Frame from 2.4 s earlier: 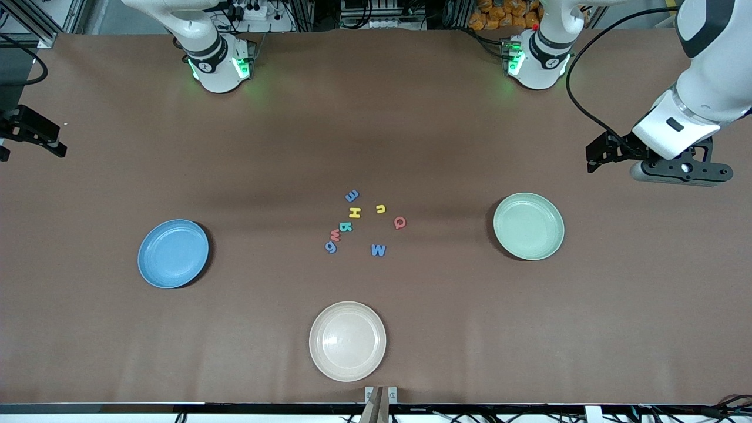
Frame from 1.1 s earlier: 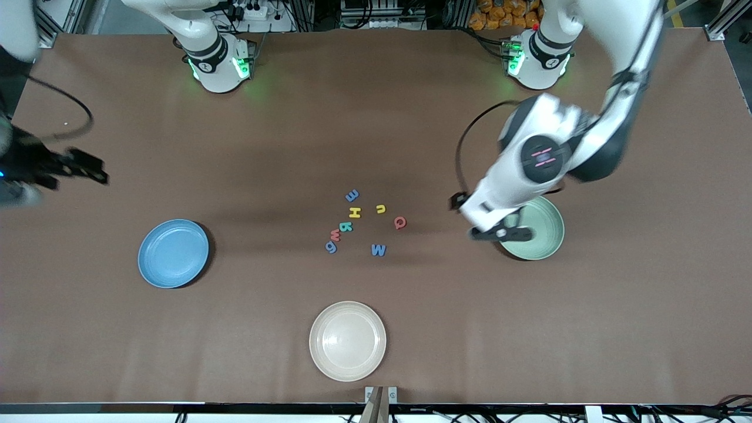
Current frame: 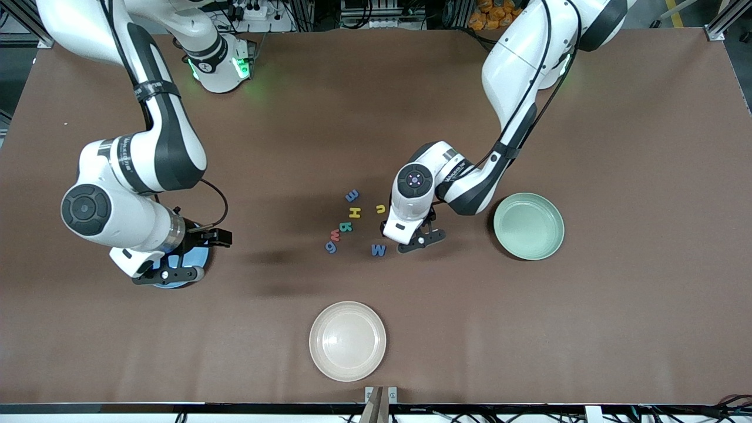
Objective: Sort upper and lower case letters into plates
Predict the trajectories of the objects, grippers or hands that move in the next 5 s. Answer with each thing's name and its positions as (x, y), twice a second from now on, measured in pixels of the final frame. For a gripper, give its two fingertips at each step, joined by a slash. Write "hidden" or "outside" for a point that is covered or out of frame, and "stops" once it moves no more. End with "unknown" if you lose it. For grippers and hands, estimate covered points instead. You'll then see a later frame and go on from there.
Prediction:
robot's left gripper: (392, 234)/(420, 224) (390, 233)/(417, 221) (392, 234)/(417, 221) (392, 234)/(414, 220) (387, 230)/(408, 216) (390, 229)/(404, 220) (396, 228)/(405, 223) (448, 234)/(459, 230) (504, 231)/(517, 230) (500, 227)/(513, 226) (491, 228)/(520, 226)
robot's right gripper: (190, 246)/(227, 243) (206, 246)/(242, 243) (227, 251)/(262, 248) (251, 254)/(285, 253) (273, 250)/(304, 258) (267, 251)/(298, 260) (273, 251)/(304, 259) (285, 250)/(317, 258) (308, 256)/(339, 256) (312, 253)/(343, 250) (311, 247)/(341, 244)

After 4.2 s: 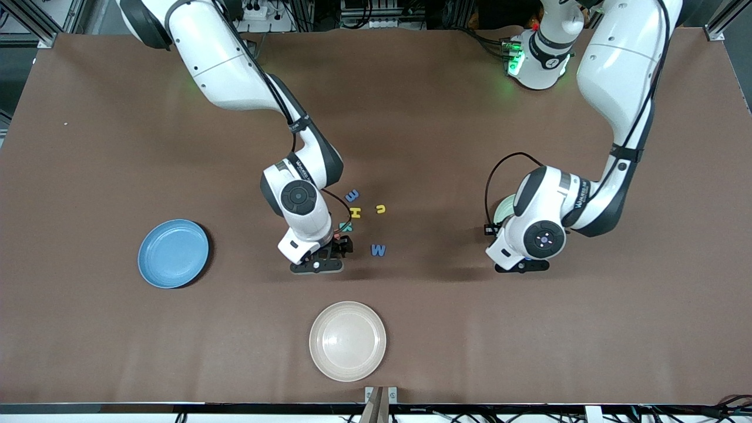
robot's left gripper: (499, 227)/(511, 226) (498, 227)/(516, 226) (480, 231)/(511, 226) (436, 234)/(465, 222) (415, 238)/(442, 224) (391, 230)/(418, 215) (374, 220)/(401, 207) (365, 227)/(393, 221) (368, 236)/(397, 234) (368, 244)/(398, 242) (367, 248)/(397, 246)
robot's right gripper: (311, 256)/(342, 254) (310, 248)/(340, 245) (312, 248)/(342, 244) (314, 249)/(344, 245) (322, 251)/(339, 249) (327, 253)/(335, 251) (315, 260)/(323, 259) (256, 274)/(265, 274) (175, 277)/(185, 277) (162, 267)/(171, 266) (152, 261)/(178, 259)

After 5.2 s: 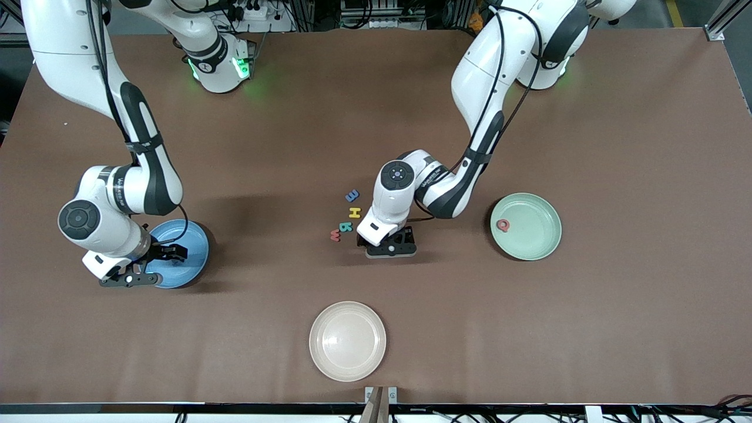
robot's left gripper: (368, 250)/(395, 248) (370, 252)/(393, 251) (371, 253)/(390, 252) (371, 253)/(390, 252) (370, 252)/(388, 251) (371, 252)/(386, 251) (377, 248)/(391, 247) (393, 247)/(407, 245) (439, 244)/(454, 244) (492, 229)/(507, 232) (524, 216)/(538, 219)
robot's right gripper: (147, 261)/(181, 259) (150, 261)/(184, 259) (151, 262)/(185, 259) (158, 261)/(192, 259) (166, 259)/(201, 259) (175, 257)/(209, 258) (186, 253)/(220, 255) (194, 247)/(229, 250) (251, 233)/(285, 235) (298, 226)/(330, 230) (298, 237)/(329, 241)

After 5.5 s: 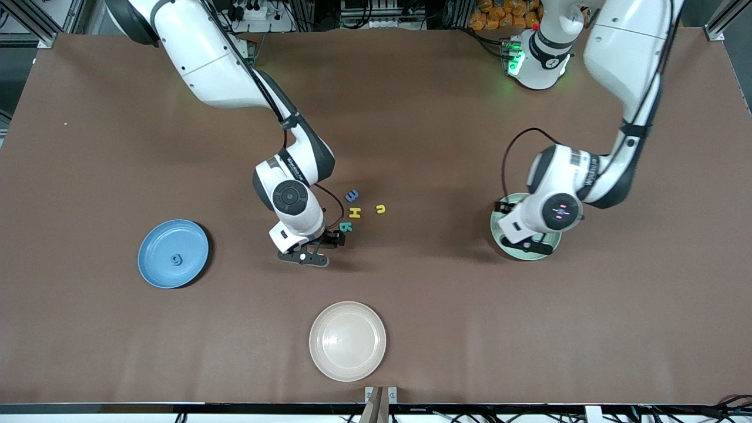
robot's left gripper: (503, 211)/(534, 216) (442, 215)/(473, 211) (417, 220)/(447, 211) (411, 221)/(441, 212) (410, 222)/(440, 213) (410, 223)/(439, 214) (410, 223)/(439, 214) (392, 225)/(422, 218) (361, 229)/(391, 226) (348, 218)/(377, 212) (344, 213)/(374, 209)
robot's right gripper: (305, 240)/(335, 244) (311, 238)/(340, 242) (313, 236)/(343, 240) (314, 235)/(343, 239) (315, 233)/(344, 238) (318, 233)/(344, 237) (329, 236)/(337, 238) (305, 252)/(314, 254) (201, 272)/(210, 273) (181, 262)/(193, 263) (166, 260)/(198, 262)

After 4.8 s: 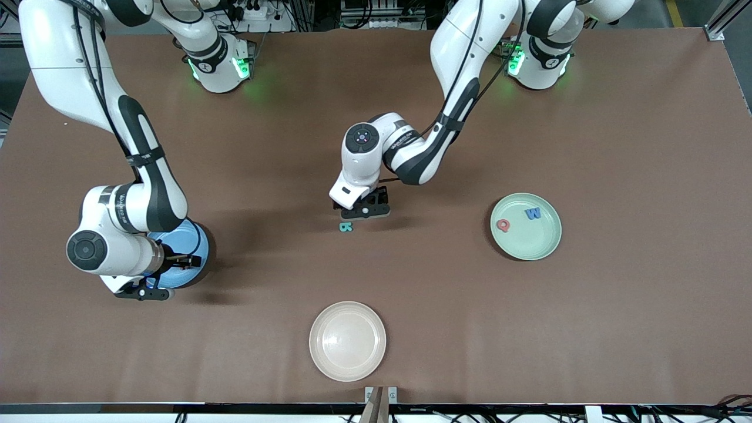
robot's left gripper: (345, 212)/(374, 208) (340, 217)/(368, 214) (346, 218)/(363, 216) (345, 217)/(361, 215) (346, 215)/(357, 214) (354, 217)/(366, 215) (368, 219)/(380, 217) (421, 226)/(434, 226) (485, 225)/(499, 227) (503, 216)/(518, 219) (493, 215)/(525, 221)
robot's right gripper: (170, 261)/(196, 262) (165, 260)/(197, 262) (162, 260)/(194, 262) (163, 260)/(195, 262) (166, 261)/(198, 263) (188, 260)/(221, 261) (225, 252)/(258, 255) (283, 236)/(316, 237) (357, 213)/(387, 210) (367, 214)/(396, 211) (366, 214)/(396, 211)

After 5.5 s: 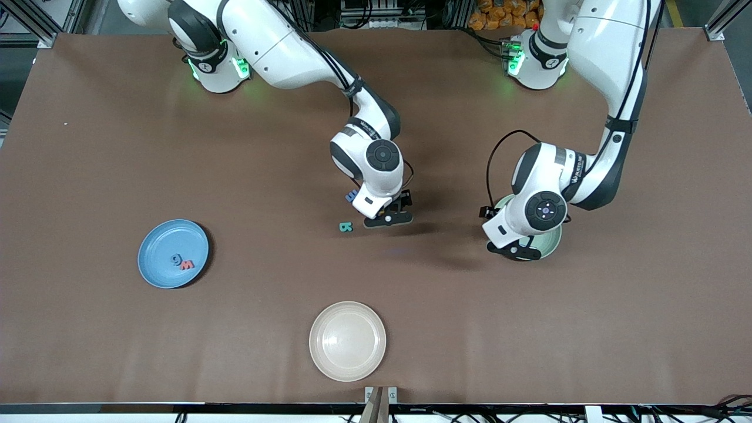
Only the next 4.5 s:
robot's left gripper: (489, 217)/(522, 222) (460, 219)/(493, 219) (453, 223)/(485, 222) (453, 223)/(485, 222) (450, 223)/(482, 223) (432, 229)/(465, 229) (371, 230)/(402, 238) (336, 227)/(364, 243) (330, 219)/(354, 237) (337, 221)/(357, 239)
robot's right gripper: (370, 211)/(399, 207) (368, 207)/(397, 203) (366, 209)/(395, 204) (371, 209)/(390, 207) (376, 210)/(385, 209) (331, 241)/(340, 241) (226, 266)/(236, 269) (158, 262)/(167, 263) (154, 251)/(172, 251) (141, 251)/(172, 251)

